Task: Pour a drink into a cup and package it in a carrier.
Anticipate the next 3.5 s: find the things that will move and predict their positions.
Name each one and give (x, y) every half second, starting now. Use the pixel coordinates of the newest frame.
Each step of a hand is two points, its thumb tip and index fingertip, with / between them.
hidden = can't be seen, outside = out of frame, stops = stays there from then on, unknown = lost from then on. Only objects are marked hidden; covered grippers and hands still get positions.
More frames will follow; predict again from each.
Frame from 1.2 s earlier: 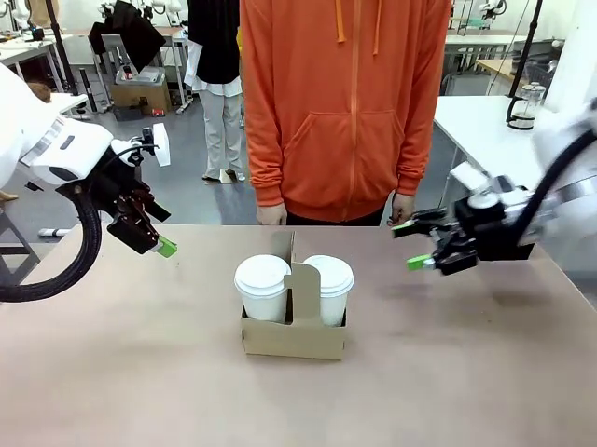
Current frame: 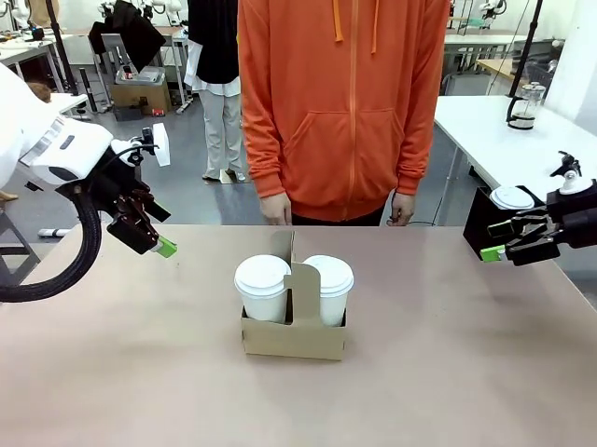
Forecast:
brown cardboard cup carrier: (293, 308) (293, 308) (317, 273) (342, 237) (367, 202) (423, 162) (486, 135) (525, 122)
white lidded paper cup: (264, 293) (264, 293) (295, 260) (326, 227) (357, 194) (423, 157) (499, 128) (541, 117)
white lidded paper cup: (326, 294) (326, 294) (344, 257) (363, 220) (382, 183) (431, 145) (477, 121) (514, 115)
hand on the left: (289, 223)/(282, 229) (292, 184)/(286, 197) (320, 172)/(314, 184) (347, 160)/(341, 171) (375, 147)/(368, 157) (433, 112)/(427, 123) (502, 93)/(505, 99) (551, 85)/(556, 90)

